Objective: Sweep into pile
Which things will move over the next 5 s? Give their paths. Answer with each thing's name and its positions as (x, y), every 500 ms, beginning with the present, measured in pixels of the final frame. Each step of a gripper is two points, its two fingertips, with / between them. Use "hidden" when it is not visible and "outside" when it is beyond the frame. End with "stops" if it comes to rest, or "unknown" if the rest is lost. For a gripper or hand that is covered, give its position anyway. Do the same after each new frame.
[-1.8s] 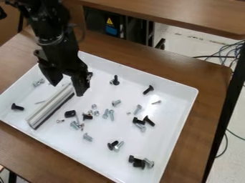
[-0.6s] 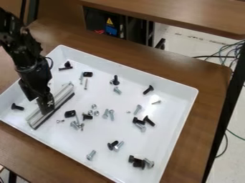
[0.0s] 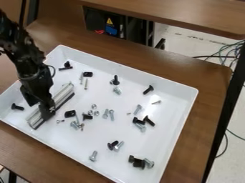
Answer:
aluminium bar sweeper: (51, 106) (49, 101) (43, 83) (41, 69) (49, 71) (51, 72) (80, 81) (124, 105) (119, 109) (102, 99) (86, 85)
black round-head screw: (113, 145) (113, 145) (113, 145) (113, 145) (113, 145) (113, 145) (113, 145) (113, 145) (105, 157) (101, 162) (101, 162)
black round-head screw: (149, 90) (149, 90) (149, 90) (149, 90) (149, 90) (149, 90) (149, 90) (162, 99) (166, 102) stops
black round-head screw: (116, 80) (116, 80) (116, 80) (116, 80) (116, 80) (116, 80) (120, 82) (150, 89) (158, 92) (157, 94) (157, 97)
black round-head screw: (67, 64) (67, 64) (67, 64) (67, 64) (69, 63) (70, 63) (100, 74) (148, 100) (168, 114) (172, 117) (172, 117)
long thin black screw: (66, 68) (66, 68) (66, 68) (66, 68) (65, 67) (68, 67) (97, 78) (146, 104) (161, 118) (163, 122) (163, 122)
black T-slot nut: (88, 74) (88, 74) (88, 74) (88, 74) (88, 74) (88, 74) (103, 82) (144, 106) (157, 122) (159, 126) (159, 126)
black countersunk screw: (149, 121) (149, 121) (149, 121) (149, 121) (149, 121) (149, 121) (149, 121) (153, 126) (159, 136) (162, 140) (162, 140)
black socket-head bolt: (139, 121) (139, 121) (139, 121) (139, 121) (139, 121) (139, 121) (139, 121) (139, 127) (146, 145) (149, 152) (149, 152)
short black screw: (87, 117) (87, 117) (87, 117) (87, 117) (87, 117) (87, 117) (87, 117) (87, 120) stops
silver screw: (93, 156) (90, 153) (87, 147) (87, 140) (92, 134) (97, 131) (96, 132) (93, 133) (94, 132) stops
silver screw: (117, 91) (115, 95) (116, 99) (117, 103) (118, 104) (116, 102) (114, 99) (132, 117) (149, 130) (154, 133) (154, 133)
silver screw: (119, 146) (119, 146) (119, 146) (119, 146) (119, 146) (119, 146) (119, 146) (119, 146) (113, 155) (110, 159) (110, 159)
silver screw: (141, 128) (141, 128) (141, 128) (141, 128) (141, 128) (141, 128) (141, 128) (143, 132) (151, 146) (155, 152) (155, 152)
silver screw: (138, 109) (138, 109) (138, 109) (138, 109) (138, 109) (138, 109) (138, 109) (144, 120) (150, 134) (153, 140) (153, 140)
silver screw: (112, 115) (112, 115) (112, 115) (112, 115) (112, 115) (112, 115) (112, 115) (124, 127) (134, 146) (137, 153) (137, 153)
silver screw: (106, 114) (106, 114) (106, 114) (106, 114) (106, 114) (106, 114) (106, 114) (119, 126) (129, 145) (132, 152) (132, 152)
small thin silver screw: (156, 102) (156, 102) (156, 102) (156, 102) (156, 102) (156, 102) (156, 102) (172, 108) (179, 109) stops
robot gripper: (31, 106)/(46, 120) (36, 105)/(46, 114) (31, 87)/(42, 95) (29, 74)/(42, 81) (37, 75)/(49, 81) (39, 75)/(50, 83) (69, 84)/(78, 92) (113, 108)/(123, 117) (108, 112)/(115, 122) (91, 102)/(96, 112) (76, 87)/(79, 95)

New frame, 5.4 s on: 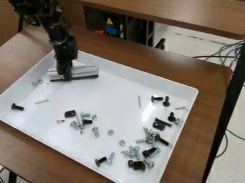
aluminium bar sweeper: (73, 73) (65, 74) (52, 81) (39, 98) (62, 109) (92, 121) (123, 132) (120, 131) (99, 96) (115, 98) (130, 100)
black round-head screw: (17, 107) (17, 107) (17, 107) (20, 116) (46, 130) (76, 145) (107, 159) (112, 167) stops
black T-slot nut: (70, 114) (70, 114) (70, 114) (70, 114) (86, 124) (106, 137) (127, 149) (129, 149) stops
black socket-head bolt: (149, 152) (149, 152) (149, 152) (149, 152) (150, 153) (150, 153) (150, 153) (154, 157) stops
black socket-head bolt: (134, 164) (134, 164) (134, 164) (134, 164) (134, 164) (134, 164) (134, 164) (136, 172) stops
black round-head screw: (140, 167) (140, 167) (140, 167) (140, 167) (140, 167) (140, 167) (140, 167) (136, 180) (135, 181) stops
short black screw: (87, 122) (87, 122) (87, 122) (87, 122) (99, 129) (113, 138) (128, 147) (135, 155) stops
silver screw: (96, 131) (93, 132) (96, 132) (93, 133) (104, 138) (118, 145) (133, 151) (141, 155) stops
silver screw: (154, 133) (154, 133) (154, 133) (154, 133) (154, 133) (154, 133) (154, 133) (160, 133) stops
silver screw: (110, 159) (110, 159) (110, 159) (110, 159) (111, 160) (113, 161) (114, 162) (123, 175) stops
silver screw: (155, 152) (155, 152) (155, 152) (155, 152) (155, 153) (156, 153) (156, 153) (160, 154) stops
silver screw: (137, 153) (137, 153) (137, 153) (137, 153) (138, 153) (140, 154) (141, 154) (146, 158) stops
silver screw: (132, 152) (132, 152) (132, 152) (132, 152) (133, 152) (135, 153) (137, 154) (142, 160) stops
silver screw: (74, 125) (74, 125) (74, 125) (74, 125) (87, 134) (102, 144) (118, 154) (125, 161) stops
silver hex nut: (35, 84) (33, 86) (24, 94) (8, 110) (7, 113) stops
silver hex nut: (40, 81) (38, 83) (28, 92) (12, 108) (10, 110) stops
robot gripper: (65, 74)/(66, 81) (56, 76)/(58, 82) (43, 83)/(46, 91) (30, 101)/(34, 110) (53, 113)/(59, 122) (81, 125)/(91, 134) (110, 137)/(124, 146) (108, 135)/(121, 144) (86, 102)/(98, 109) (102, 103)/(113, 110) (118, 104)/(127, 112)

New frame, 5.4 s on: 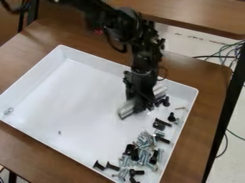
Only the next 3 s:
aluminium bar sweeper: (143, 102) (153, 108) (159, 115) (148, 116) (136, 117) (95, 108) (71, 104)
black round-head screw: (112, 167) (112, 167) (112, 167) (110, 169) (109, 172) stops
black round-head screw: (167, 102) (172, 110) (177, 120) (171, 129) (166, 138) stops
black round-head screw: (160, 102) (166, 110) (170, 120) (163, 130) (156, 141) stops
black round-head screw: (172, 117) (171, 121) (171, 128) (166, 137) (161, 146) stops
long thin black screw: (163, 122) (164, 125) (164, 129) (160, 139) (156, 150) stops
black T-slot nut: (159, 126) (160, 128) (162, 133) (159, 144) (155, 156) stops
black T-slot nut: (129, 149) (129, 149) (129, 149) (119, 153) (109, 156) stops
black countersunk screw: (163, 139) (163, 140) (162, 141) (156, 152) (150, 164) stops
black socket-head bolt: (154, 157) (154, 157) (154, 158) (152, 165) (151, 173) stops
short black screw: (135, 155) (135, 155) (135, 155) (130, 160) (124, 165) stops
silver screw: (141, 155) (141, 155) (141, 155) (138, 161) (134, 167) stops
silver screw: (160, 133) (159, 134) (158, 136) (154, 144) (150, 151) stops
silver screw: (152, 167) (152, 167) (152, 167) (149, 174) (146, 181) stops
silver screw: (160, 155) (160, 155) (160, 155) (158, 161) (156, 167) stops
silver screw: (154, 140) (154, 141) (154, 142) (149, 149) (144, 157) stops
silver screw: (146, 158) (146, 158) (146, 158) (145, 164) (143, 171) stops
silver screw: (142, 160) (142, 160) (142, 160) (140, 165) (138, 171) stops
silver screw: (125, 160) (125, 160) (125, 160) (120, 163) (114, 165) stops
small thin silver screw: (180, 108) (180, 110) (180, 114) (167, 123) (155, 133) stops
robot gripper: (131, 104)/(138, 113) (141, 110)/(148, 119) (149, 117)/(154, 127) (136, 118)/(141, 129) (124, 119)/(128, 130) (83, 112)/(92, 121) (59, 107)/(70, 115)

